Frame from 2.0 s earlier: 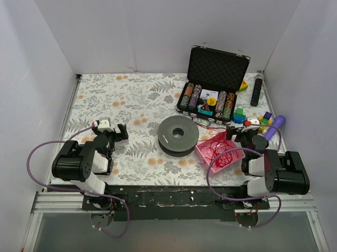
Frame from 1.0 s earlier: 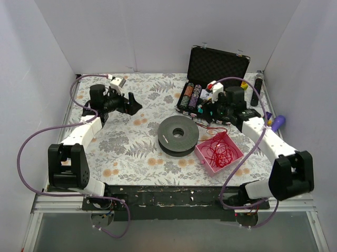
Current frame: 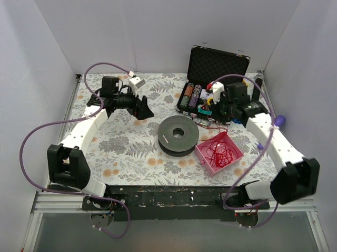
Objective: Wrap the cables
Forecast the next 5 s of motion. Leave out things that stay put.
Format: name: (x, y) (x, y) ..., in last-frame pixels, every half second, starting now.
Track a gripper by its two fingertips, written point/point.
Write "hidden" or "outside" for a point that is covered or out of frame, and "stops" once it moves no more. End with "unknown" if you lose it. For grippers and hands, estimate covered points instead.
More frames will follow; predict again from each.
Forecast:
tangled red cable bundle: (220, 150) (220, 150) (220, 148) (217, 146) (211, 139) (205, 133) (201, 130) (199, 130) (205, 124) (234, 125) (240, 124)
single thin red cable: (217, 138) (215, 132) (218, 115) (221, 105) (212, 87) (207, 86) (203, 93) (202, 92) (200, 86) (179, 69) (159, 65)
robot's left gripper: (146, 106)/(155, 115) (188, 95)/(190, 111) (218, 106)/(220, 122) (229, 117)/(229, 118) (233, 76)/(233, 77) (226, 73)/(226, 74) (219, 71)/(220, 72) (219, 68)/(220, 69) (211, 51)/(212, 52) (129, 3)/(130, 3) outside
robot's right gripper: (211, 116)/(211, 116) (215, 98)/(215, 98) (226, 69)/(226, 69) (231, 56)/(231, 56) (252, 53)/(252, 53) (227, 77)/(232, 74) (206, 131)/(217, 122) (195, 129)/(204, 119) (199, 124)/(199, 124) (231, 117)/(231, 117) (238, 115)/(238, 115)

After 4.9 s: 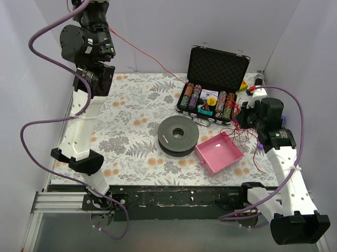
dark grey spool: (178, 135) (178, 135) (178, 135) (178, 135) (178, 135) (178, 135) (178, 135) (178, 135) (177, 136) (167, 134) (161, 129)
tangled red cable bundle: (240, 125) (243, 122) (252, 133) (252, 123) (242, 133) (229, 151) (225, 155) stops
single thin red cable: (159, 64) (157, 69) (125, 56) (46, 135) (97, 124) (127, 117) (128, 121) (128, 124) stops
robot's left gripper: outside outside outside outside (90, 21)/(91, 21) (105, 38)/(106, 38) (111, 44)/(112, 45) (128, 73)/(129, 73) (132, 88)/(133, 88) (132, 91)/(133, 91) (144, 94)/(145, 94)
robot's right gripper: (237, 116)/(237, 116) (244, 112)/(244, 112) (251, 123)/(251, 123) (254, 109)/(254, 109) (245, 103)/(245, 103) (225, 148)/(230, 149) (207, 135)/(223, 130) (194, 121)/(209, 116) (189, 129)/(197, 128) (183, 129)/(183, 129) (174, 128)/(174, 128)

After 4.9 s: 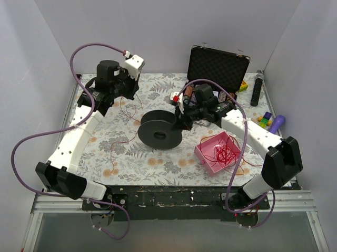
dark grey spool: (160, 130) (164, 129) (167, 128) stops
single thin red cable: (129, 125) (131, 125) (134, 126) (134, 125) (134, 124) (134, 125) (135, 125) (138, 128) (135, 130) (132, 131) (132, 132)
robot's left gripper: (139, 87)/(139, 88) (152, 101)/(152, 102) (155, 100)/(155, 100) (156, 94)/(157, 95) (157, 94)/(157, 95) (155, 95)/(156, 96) (137, 100)/(148, 116) (122, 119)/(129, 137) (131, 97)/(143, 114) (155, 105)/(160, 113) (162, 110)/(165, 115)
robot's right gripper: (171, 127)/(171, 127) (177, 134)/(177, 128) (176, 132)/(177, 118) (158, 112)/(162, 103) (143, 108)/(145, 102) (145, 106)/(145, 106) (167, 99)/(167, 99) (183, 94)/(183, 94) (175, 109)/(175, 109) (178, 121)/(178, 121) (174, 118)/(174, 118)

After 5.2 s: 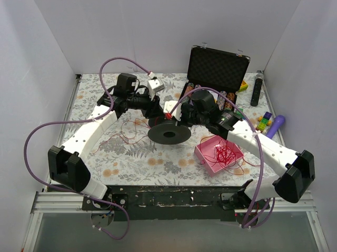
dark grey spool: (169, 128) (169, 128) (171, 128) (173, 128) (173, 128) (173, 128) (168, 125) (161, 127) (160, 128) (158, 128) (156, 125)
robot's left gripper: (163, 112)/(165, 115) (165, 113)/(168, 119) (169, 108)/(172, 118) (173, 113)/(175, 119) (171, 114)/(172, 114) (168, 116)/(168, 116) (164, 118)/(165, 119) (158, 122)/(158, 123) (160, 125)/(160, 126) (161, 121)/(161, 122) (159, 117)/(159, 118)
robot's right gripper: (173, 117)/(173, 117) (174, 116)/(174, 116) (176, 116)/(176, 116) (176, 117)/(176, 117) (183, 114)/(189, 103) (188, 118)/(193, 108) (183, 115)/(183, 115) (170, 115)/(170, 114) (168, 108)/(168, 97) (169, 97)/(174, 87) (167, 109)/(168, 100)

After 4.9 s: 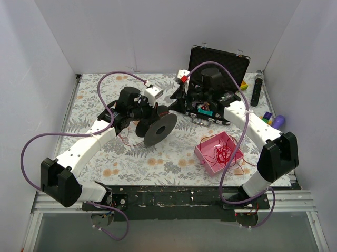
dark grey spool: (156, 125) (156, 125) (155, 125) (156, 125) (159, 123) (163, 121) (166, 120) (166, 120) (165, 120) stops
robot's left gripper: (159, 118)/(159, 118) (159, 117)/(159, 118) (157, 117)/(158, 118) (152, 115)/(159, 120) (146, 101)/(159, 112) (152, 104)/(163, 115) (159, 104)/(167, 113) (156, 98)/(163, 108) (159, 108)/(163, 115) (158, 108)/(161, 112) (159, 110)/(160, 111)
robot's right gripper: (168, 108)/(170, 98) (166, 115)/(166, 111) (166, 112)/(166, 112) (166, 108)/(166, 108) (162, 109)/(162, 109) (166, 109)/(166, 109) (169, 111)/(169, 111) (170, 111)/(170, 111) (167, 108)/(167, 108) (166, 108)/(166, 108) (164, 108)/(164, 108)

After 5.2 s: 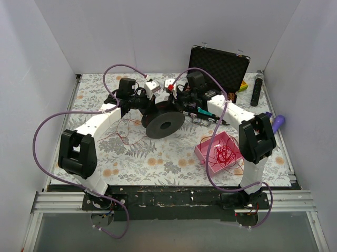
dark grey spool: (163, 120) (159, 115) (155, 85) (147, 58) (142, 60) (142, 78) (141, 95) (143, 118) (145, 120) (146, 100) (144, 82)
single thin red cable: (131, 130) (130, 130) (131, 126) (131, 120) (138, 112) (154, 98) (169, 84) (174, 77) (169, 72) (162, 76) (157, 87)
robot's left gripper: (159, 110)/(159, 111) (152, 109)/(153, 109) (147, 76)/(148, 76) (134, 49)/(136, 50) (126, 39)/(127, 39) (129, 40)/(130, 41) (132, 68)/(133, 68) (138, 116)/(139, 117) (140, 109)/(141, 109) (141, 94)/(142, 94) (128, 56)/(129, 56)
robot's right gripper: (163, 109)/(164, 107) (165, 102)/(169, 88) (173, 104)/(181, 89) (162, 113)/(169, 102) (143, 122)/(151, 113) (143, 117)/(144, 117) (177, 83)/(177, 83) (190, 48)/(190, 48) (181, 25)/(181, 25) (165, 38)/(165, 38) (150, 87)/(150, 87)

